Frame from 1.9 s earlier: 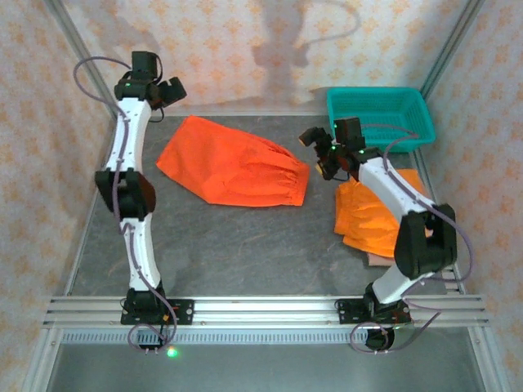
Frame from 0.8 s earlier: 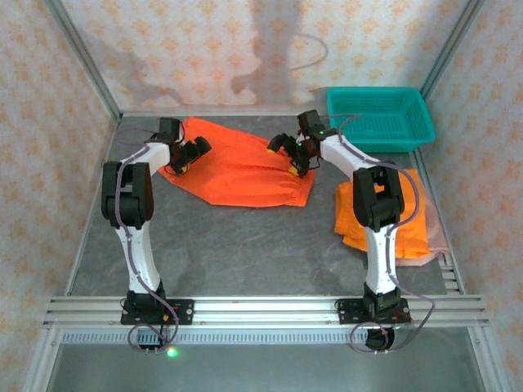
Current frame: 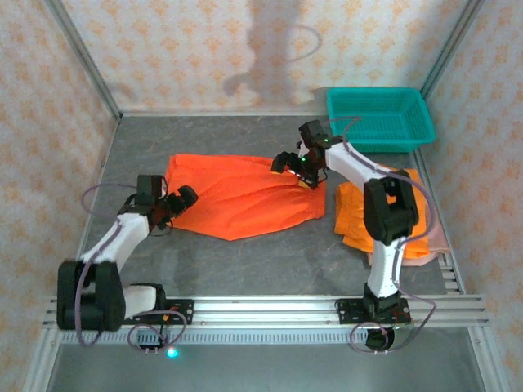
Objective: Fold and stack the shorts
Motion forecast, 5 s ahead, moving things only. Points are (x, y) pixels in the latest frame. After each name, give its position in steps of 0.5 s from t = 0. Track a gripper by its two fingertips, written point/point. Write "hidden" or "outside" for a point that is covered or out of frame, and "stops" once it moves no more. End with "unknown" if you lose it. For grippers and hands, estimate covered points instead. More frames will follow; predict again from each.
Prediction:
red-orange shorts: (239, 194) (235, 194) (235, 194) (235, 195) (230, 201) (218, 213) (216, 216) (215, 215) (216, 213) (217, 210) (218, 207)
robot's left gripper: (172, 215)/(192, 197) (174, 179)/(194, 161) (185, 193)/(204, 176) (185, 193)/(203, 176) (173, 204)/(193, 186) (159, 213)/(179, 194) stops
robot's right gripper: (276, 172)/(299, 183) (288, 166)/(313, 175) (302, 188)/(328, 195) (305, 200)/(324, 205) (299, 206)/(313, 209) (296, 193)/(313, 195) (295, 199)/(306, 201) (297, 198)/(297, 198) (299, 169)/(299, 169) (289, 170)/(311, 182) (283, 184)/(303, 195)

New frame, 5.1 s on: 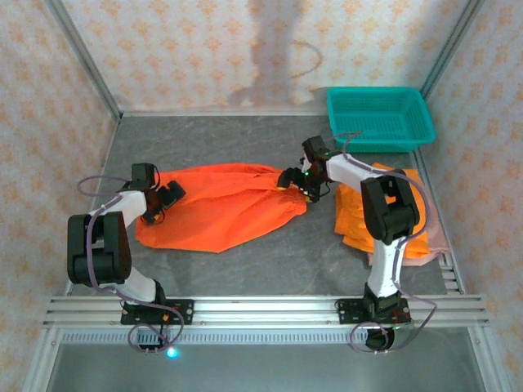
red-orange shorts: (218, 207) (217, 206) (242, 202) (302, 188) (292, 186) (291, 189) (283, 199) (273, 215) (275, 218) stops
robot's left gripper: (158, 213)/(179, 195) (158, 212)/(179, 195) (160, 197)/(180, 179) (161, 196)/(180, 178) (164, 201)/(183, 182) (179, 195)/(197, 177) (201, 188)/(216, 171) (209, 194)/(222, 180) (224, 209)/(234, 196) (235, 211)/(242, 204) (230, 204)/(237, 199)
robot's right gripper: (281, 188)/(300, 198) (285, 196)/(290, 198) (316, 181)/(317, 181) (351, 134)/(352, 134) (257, 177)/(278, 167) (264, 159)/(292, 166) (259, 198)/(275, 202) (252, 228)/(268, 228) (264, 178)/(282, 179) (266, 183)/(283, 184) (257, 189)/(274, 189)

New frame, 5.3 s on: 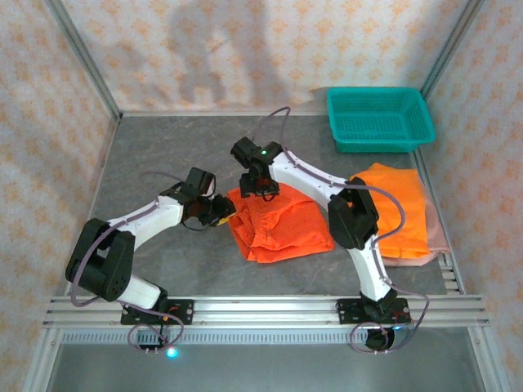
robot's left gripper: (228, 217)/(234, 212) (231, 223)/(237, 220) (235, 222)/(239, 219) (238, 217)/(238, 217) (237, 194)/(237, 194) (236, 194)/(236, 194) (213, 194)/(223, 189) (204, 180)/(219, 167) (250, 192)/(263, 175) (247, 220)/(260, 202) (241, 221)/(259, 207)
robot's right gripper: (249, 194)/(267, 192) (245, 198)/(265, 195) (253, 204)/(263, 202) (258, 199)/(260, 198) (258, 180)/(259, 180) (243, 187)/(245, 187) (235, 198)/(243, 199) (236, 183)/(260, 189) (265, 204)/(287, 216) (271, 219)/(292, 231) (282, 191)/(307, 191)

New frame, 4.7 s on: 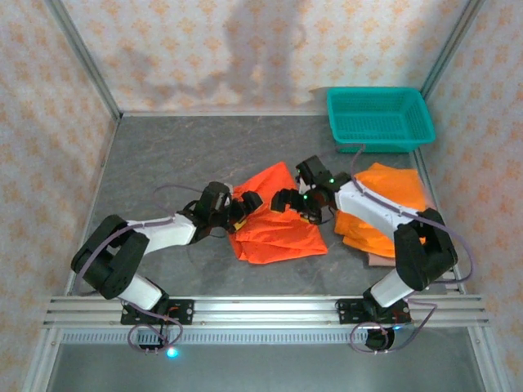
red-orange shorts: (275, 220) (275, 220) (275, 220) (302, 209) (351, 196) (378, 186) (391, 198) stops
robot's left gripper: (245, 219)/(261, 203) (241, 221)/(260, 207) (241, 220)/(260, 207) (235, 207)/(255, 195) (236, 208)/(256, 196) (237, 205)/(257, 194) (226, 202)/(249, 191) (200, 188)/(226, 178) (170, 186)/(201, 176) (139, 196)/(168, 183) (137, 196)/(166, 185)
robot's right gripper: (275, 210)/(300, 218) (286, 207)/(308, 205) (288, 212)/(292, 212) (308, 196)/(308, 196) (352, 175)/(352, 175) (395, 168)/(396, 168) (402, 171)/(433, 169) (335, 184)/(359, 200) (332, 185)/(354, 202) (358, 183)/(385, 195) (354, 180)/(382, 187)

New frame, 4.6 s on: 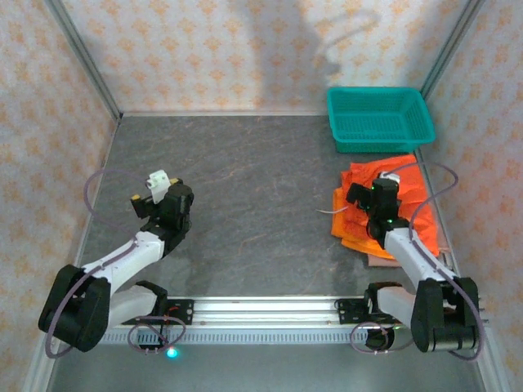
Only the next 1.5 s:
robot's left gripper: (138, 194)/(168, 182) (139, 194)/(168, 184) (148, 187)/(177, 181) (150, 186)/(179, 180)
robot's right gripper: (358, 188)/(385, 199) (354, 178)/(381, 185) stops

